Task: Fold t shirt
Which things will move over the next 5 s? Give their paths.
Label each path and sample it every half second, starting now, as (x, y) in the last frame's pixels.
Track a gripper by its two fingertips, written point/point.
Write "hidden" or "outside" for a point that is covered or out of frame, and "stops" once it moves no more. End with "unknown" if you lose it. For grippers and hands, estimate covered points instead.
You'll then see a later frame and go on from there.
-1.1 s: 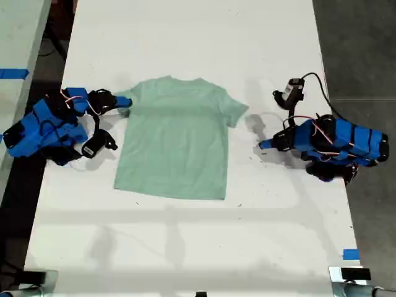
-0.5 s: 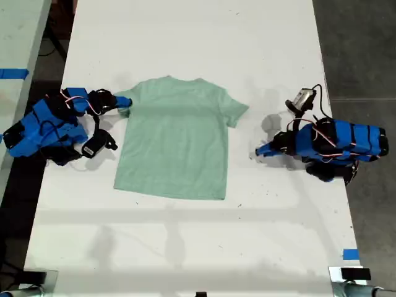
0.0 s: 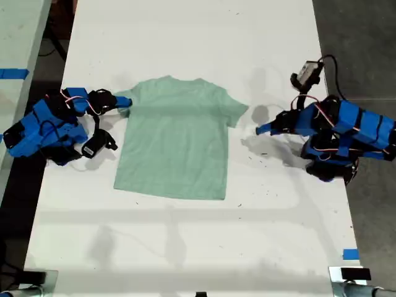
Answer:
mint green t-shirt: (177, 137) (177, 137) (184, 136) (207, 132) (202, 134) stops
robot's left gripper: (131, 104)/(131, 103) (131, 104)/(131, 103) (131, 104)/(131, 103) (131, 104)/(131, 103) (131, 104)/(131, 103) (131, 104)/(131, 103) (131, 104)/(132, 104) (133, 107)/(134, 105) (138, 129)/(140, 127) (134, 103)/(134, 103) (136, 105)/(136, 105)
robot's right gripper: (270, 134)/(261, 132) (257, 98)/(245, 96) (242, 105)/(235, 104) (274, 97)/(273, 97) (219, 108)/(217, 108) (240, 96)/(224, 93) (270, 142)/(269, 142) (268, 138)/(267, 137) stops

